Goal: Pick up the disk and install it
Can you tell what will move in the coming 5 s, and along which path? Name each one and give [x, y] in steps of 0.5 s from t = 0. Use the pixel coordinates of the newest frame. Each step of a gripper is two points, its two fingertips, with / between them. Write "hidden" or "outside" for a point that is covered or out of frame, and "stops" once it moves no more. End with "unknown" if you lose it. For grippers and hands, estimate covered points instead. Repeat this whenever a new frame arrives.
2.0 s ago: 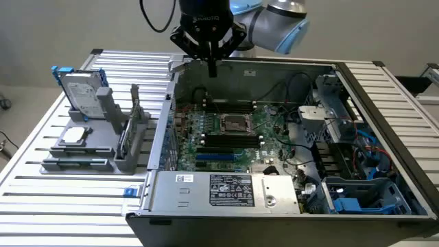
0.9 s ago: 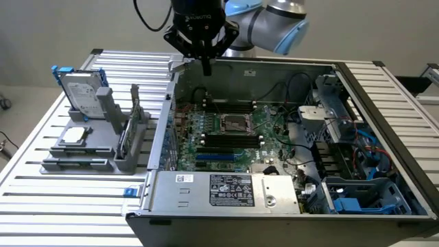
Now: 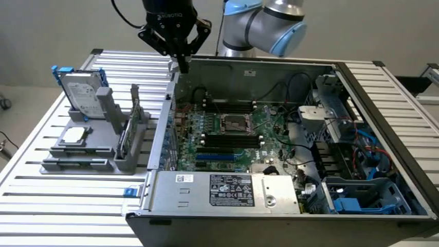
gripper: [188, 73]/[187, 73] [177, 73]/[177, 73] [166, 72]/[166, 72] [155, 71]/[154, 71] [144, 70]/[144, 70] [133, 69]/[133, 69] [124, 67]/[124, 67] [115, 66]/[115, 66] [106, 64]/[106, 64] [97, 63]/[97, 63] [89, 62]/[88, 62]

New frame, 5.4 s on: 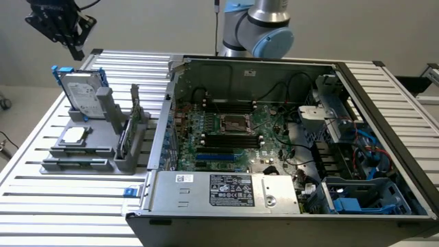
gripper: [82, 61]/[82, 61] [73, 60]/[73, 60] [65, 59]/[65, 59] [65, 59]/[65, 59] [65, 59]/[65, 59] [64, 59]/[63, 59] stops

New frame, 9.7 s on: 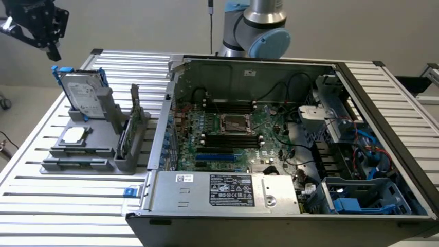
gripper: [57, 61]/[57, 62] [58, 61]/[58, 61] [59, 60]/[59, 60] [61, 60]/[61, 60] [62, 61]/[62, 61] [61, 62]/[61, 62] [63, 62]/[63, 62] [67, 60]/[61, 65] [69, 59]/[59, 67] [70, 62]/[61, 70] [71, 65]/[63, 73]

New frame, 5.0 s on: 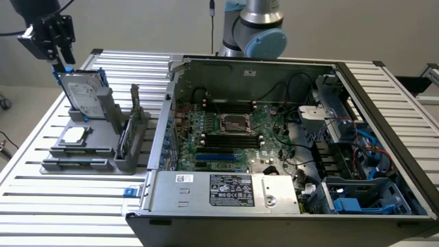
gripper: [71, 65]/[63, 73] [73, 68]/[65, 76] [72, 71]/[65, 80] [74, 74]/[66, 82] [75, 76]/[67, 85] [76, 78]/[69, 87] [77, 81]/[70, 89] stops

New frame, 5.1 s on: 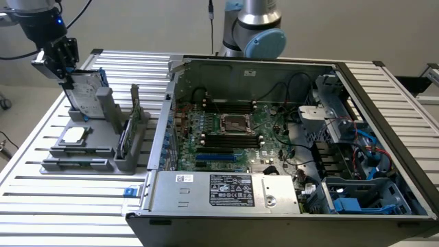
hard disk in blue caddy: [85, 94] [85, 95] [85, 95] [85, 95] [85, 95] [85, 95] [85, 94] [83, 89] [81, 84] [79, 80] [78, 75]
gripper: [76, 84]/[71, 90] [76, 84]/[71, 90] [76, 85]/[72, 90] [76, 85]/[72, 90] [76, 85]/[72, 90] [76, 85]/[72, 90] [76, 85]/[72, 90] [75, 83]/[71, 88] [73, 79]/[69, 84] [70, 72]/[65, 78] [65, 65]/[61, 70]

